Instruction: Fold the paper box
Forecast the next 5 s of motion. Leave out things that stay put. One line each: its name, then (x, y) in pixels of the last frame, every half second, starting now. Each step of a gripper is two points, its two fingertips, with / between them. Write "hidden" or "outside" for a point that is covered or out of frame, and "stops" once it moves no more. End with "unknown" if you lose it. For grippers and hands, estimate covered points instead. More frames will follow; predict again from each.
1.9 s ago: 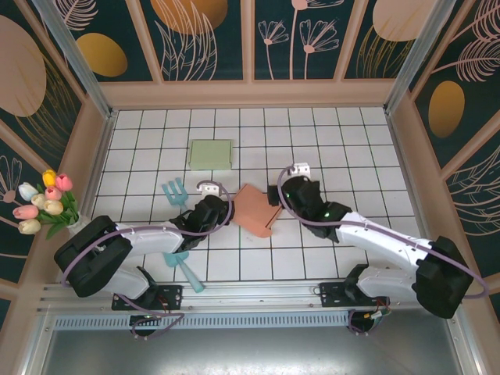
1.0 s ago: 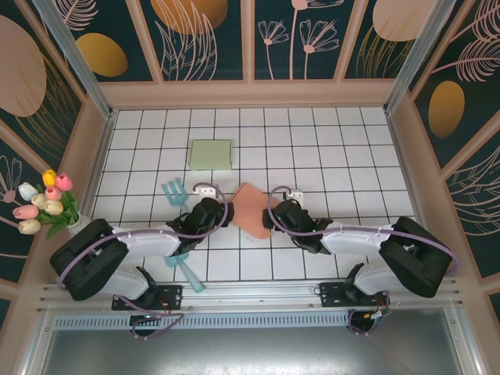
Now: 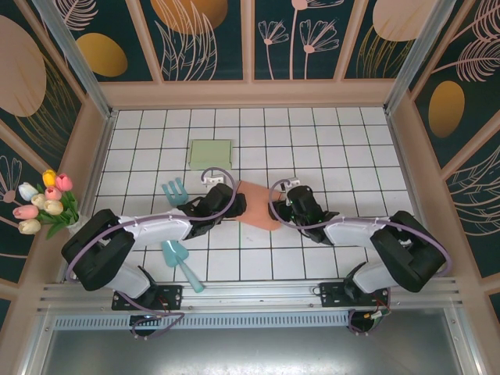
salmon pink paper box: (258, 205) (254, 203) (251, 201) stops
robot's left gripper: (219, 201)/(240, 199) (214, 198)/(240, 194) (214, 197)/(239, 191) (215, 200)/(239, 194) (223, 204)/(243, 199) (223, 206)/(242, 198) (218, 213)/(238, 199) (214, 212)/(234, 194) (223, 222)/(240, 201) (225, 221)/(240, 203) (211, 214)/(231, 196)
robot's right gripper: (272, 204)/(286, 200) (264, 198)/(275, 193) stops

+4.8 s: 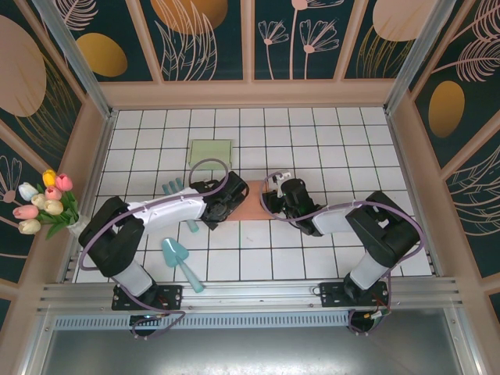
robot's left gripper: (216, 218)/(234, 199) (214, 210)/(234, 193) (218, 213)/(236, 198) (224, 215)/(241, 199) (225, 215)/(241, 199) (225, 214)/(241, 199) (227, 212)/(242, 197) stops
robot's right gripper: (263, 195)/(274, 192) (263, 195)/(274, 192) (263, 195)/(274, 192) (263, 195)/(274, 192) (263, 193)/(274, 191) (265, 194)/(276, 192) (270, 207)/(280, 205) (270, 209)/(281, 207) (269, 210)/(280, 209) (267, 207)/(282, 204) (269, 200)/(283, 199)

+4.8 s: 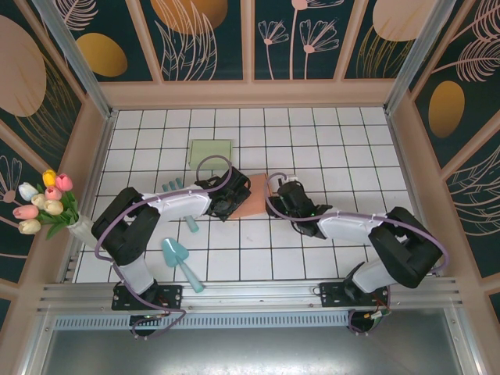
robot's right gripper: (271, 201)/(285, 199) (266, 202)/(280, 200) (264, 203)/(274, 202) (264, 206)/(274, 205) (267, 207)/(274, 207) (267, 207)/(274, 206) (267, 204)/(273, 204) (265, 203)/(275, 202) (263, 198)/(274, 198) (263, 193)/(275, 194) (265, 192)/(272, 192)

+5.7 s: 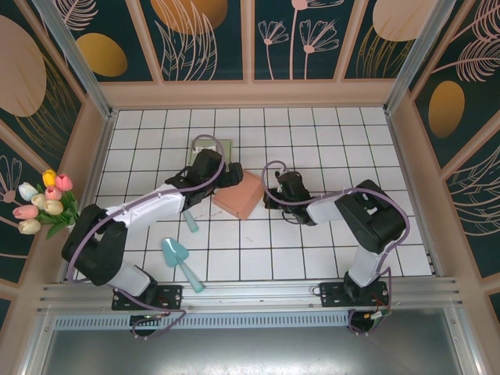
salmon pink paper box: (239, 195) (239, 195) (243, 196) (246, 197) (247, 198) (248, 200) (248, 201) (252, 205) (253, 205) (252, 205) (262, 191)
robot's left gripper: (211, 174)/(237, 170) (225, 179)/(246, 180) (234, 179)/(251, 178) (231, 186)/(252, 183) (219, 205)/(239, 202) (227, 207)/(245, 203) (226, 207)/(245, 201) (215, 198)/(235, 190) (222, 216)/(239, 210) (228, 218)/(245, 211) (238, 202)/(254, 196)
robot's right gripper: (266, 195)/(267, 195) (264, 189)/(264, 189) (262, 187)/(262, 187) (272, 197)/(272, 197) (269, 217)/(269, 217) (257, 219)/(257, 219) (255, 221)/(255, 221) (258, 215)/(267, 215) (275, 185)/(292, 183) (266, 189)/(282, 185) (268, 186)/(281, 185)

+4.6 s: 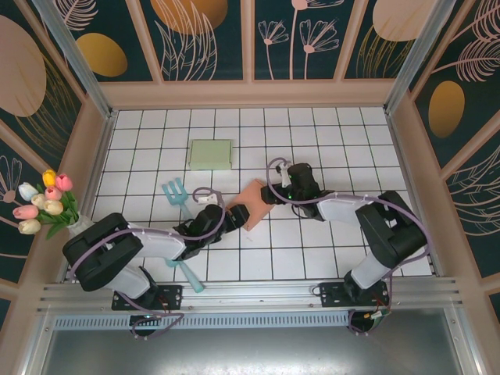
salmon pink paper box: (252, 205) (264, 187) (268, 173) (273, 159) (274, 153) stops
robot's left gripper: (230, 217)/(246, 210) (242, 191)/(259, 186) (250, 149)/(266, 144) (252, 152)/(269, 146) (240, 147)/(263, 140) (162, 166)/(191, 158) (123, 186)/(151, 175) (128, 176)/(156, 169) (133, 172)/(161, 168) stops
robot's right gripper: (264, 190)/(279, 187) (274, 181)/(286, 181) (281, 160)/(292, 161) (284, 149)/(296, 151) (296, 142)/(320, 145) (345, 172)/(372, 180) (339, 170)/(366, 175) stops

